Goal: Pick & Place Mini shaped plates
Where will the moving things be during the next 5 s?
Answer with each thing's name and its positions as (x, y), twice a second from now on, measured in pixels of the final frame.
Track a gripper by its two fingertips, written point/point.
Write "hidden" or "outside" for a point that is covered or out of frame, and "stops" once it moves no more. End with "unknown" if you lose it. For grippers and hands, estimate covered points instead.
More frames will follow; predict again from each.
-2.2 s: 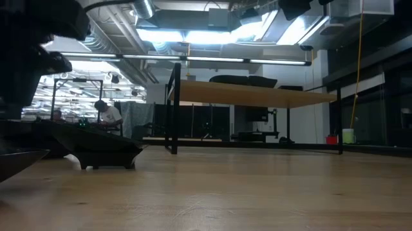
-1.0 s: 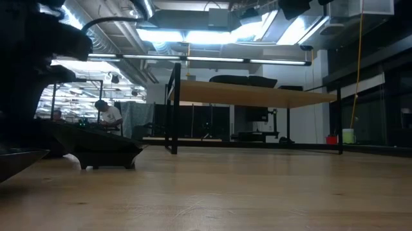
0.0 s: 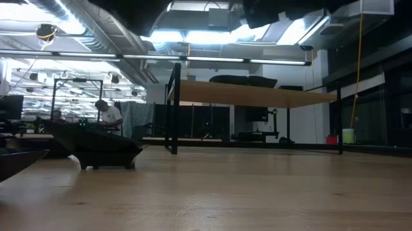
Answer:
small black shaped plate: (142, 9) (161, 1) (192, 28) (211, 39) (209, 47) (210, 44) (218, 43) (230, 40) (245, 36) (254, 42) (254, 62)
robot's left gripper: outside outside outside (195, 2)/(195, 2) (193, 12)/(193, 11) (192, 12)/(192, 12) (201, 1)/outside (181, 15)/(174, 5) (155, 58)/(151, 52) (153, 64)/(150, 59) (153, 64)/(151, 59)
robot's right gripper: outside/(251, 1) outside outside outside outside outside/(216, 0) outside (233, 20)/(233, 21) (252, 16)/(251, 16) (255, 34)/(255, 34) (255, 59)/(255, 58)

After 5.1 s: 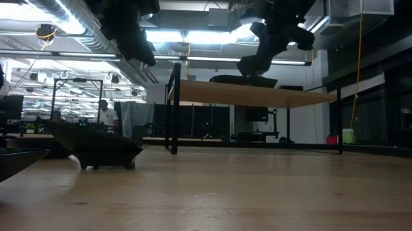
small black shaped plate: (254, 66) (255, 77) (257, 80) hidden hidden hidden hidden hidden hidden hidden hidden
small black rounded plate: (41, 147) (41, 147) (41, 147) (41, 147) (41, 147) (41, 147) (41, 146) (44, 142) (77, 101) (135, 29) (164, 0)
robot's left gripper: (153, 64)/(151, 60) (154, 65)/(152, 61) (153, 65)/(151, 60) (142, 71)/(139, 66) (92, 73)/(87, 68) (64, 105)/(57, 102) (35, 147)/(28, 149) (36, 154)/(32, 156) (62, 111)/(62, 111) (122, 6)/(122, 6) outside
robot's right gripper: (255, 62)/(255, 62) (257, 74)/(255, 73) (262, 70)/(259, 69) (267, 49)/(263, 50) (277, 36)/(270, 42) (287, 25)/(278, 32) (286, 25)/(278, 32) (286, 25)/(278, 32) (276, 19)/(269, 26) outside outside

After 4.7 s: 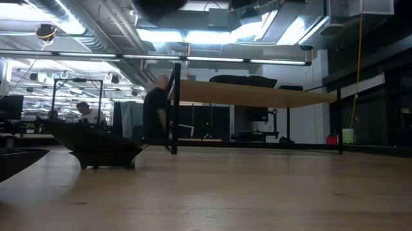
small black rounded plate: (158, 0) (168, 0) (178, 0) (185, 0) (191, 15) (202, 26) (216, 30) (230, 34) (229, 49) (223, 55) (225, 55)
robot's left gripper: outside outside outside outside outside (169, 21)/(166, 13) (151, 47)/(149, 40) (149, 50)/(147, 43) (147, 52)/(146, 47) (147, 52)/(146, 47) (145, 55)/(144, 49)
robot's right gripper: outside outside outside outside outside (207, 9)/(206, 9) (213, 9)/(212, 10) (234, 23)/(234, 23) (231, 43)/(231, 43) (227, 50)/(227, 50) (218, 44)/(219, 44)

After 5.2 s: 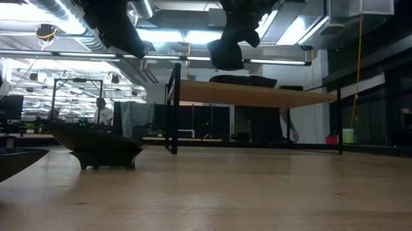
robot's left gripper: (142, 57)/(142, 52) (139, 60)/(139, 54) (136, 63)/(135, 58) (136, 62)/(136, 57) (133, 64)/(131, 59) (130, 62)/(128, 57) (128, 63)/(128, 56) (125, 59)/(122, 52) (82, 43)/(74, 27) (48, 42)/(37, 22) outside
robot's right gripper: (218, 44)/(219, 45) (221, 46)/(221, 46) (219, 52)/(222, 54) (213, 49)/(216, 52) (224, 2)/(223, 5) outside/(299, 3) (340, 31)/(333, 35) (335, 62)/(330, 64) stops

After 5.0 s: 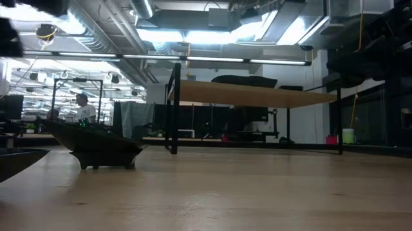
small black angular plate: hidden hidden hidden hidden hidden (0, 130) (5, 101) (12, 71) (24, 61) (65, 47) (133, 32)
robot's left gripper: outside outside outside outside outside outside outside outside outside (50, 20)/(50, 20) (121, 17)/(121, 17)

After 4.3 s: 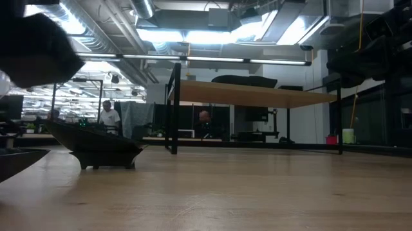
small black angular plate: (37, 53) (106, 38) (174, 23) hidden hidden (243, 13) (245, 36) (247, 58) (252, 67) (253, 66) (251, 71)
robot's left gripper: (8, 36)/(8, 36) (97, 8)/(97, 8) (163, 17)/(163, 17) outside outside (251, 10)/(251, 10) (252, 48)/(252, 48) (251, 56)/(251, 56) (253, 65)/(253, 65) (256, 59)/(258, 58) (250, 58)/(255, 57)

